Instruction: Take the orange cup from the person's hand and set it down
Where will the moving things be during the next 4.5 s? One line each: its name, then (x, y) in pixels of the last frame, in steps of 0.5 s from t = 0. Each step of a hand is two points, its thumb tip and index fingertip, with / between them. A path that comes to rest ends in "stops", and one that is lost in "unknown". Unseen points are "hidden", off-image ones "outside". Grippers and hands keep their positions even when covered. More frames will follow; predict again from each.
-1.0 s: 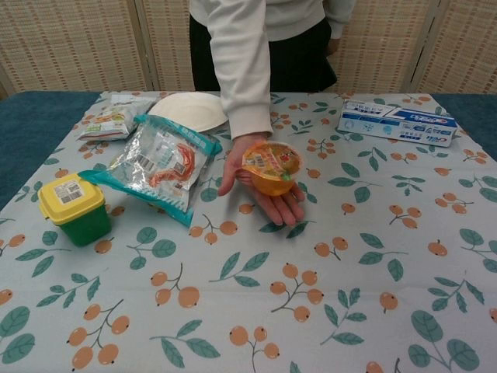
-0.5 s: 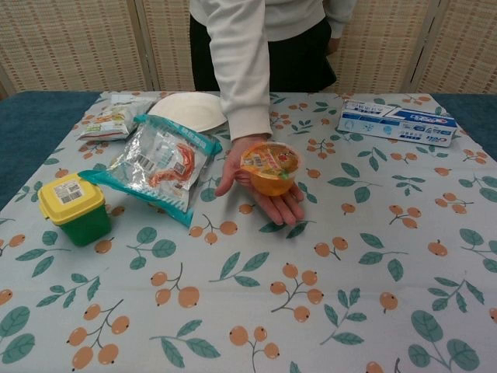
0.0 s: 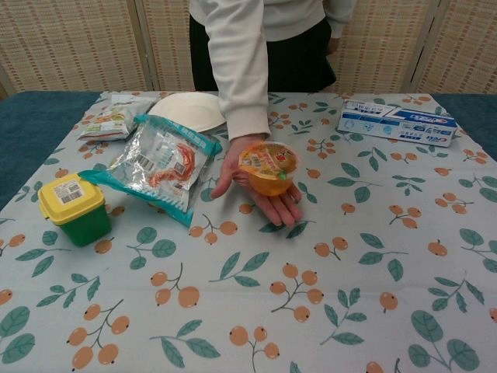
orange jelly cup: (269, 168) (268, 167) (266, 167) (265, 168) (264, 166) (297, 129) (354, 130) (351, 155) (351, 165) (353, 166)
hand (human) on the left: (214, 196)/(277, 224) (212, 195)/(277, 222) (209, 195)/(274, 223) (209, 195)/(273, 223) (207, 194)/(271, 218) (208, 194)/(275, 216) (204, 194)/(270, 218) (202, 195)/(267, 220) stops
right hand (robot): outside (459, 170)/(384, 74) (344, 187)/(279, 108) (286, 185)/(233, 121) (266, 183)/(228, 142) (296, 146)/(262, 115) (351, 146)/(321, 117) (348, 171)/(318, 139) (371, 147)/(337, 94) (473, 107)/(460, 47)

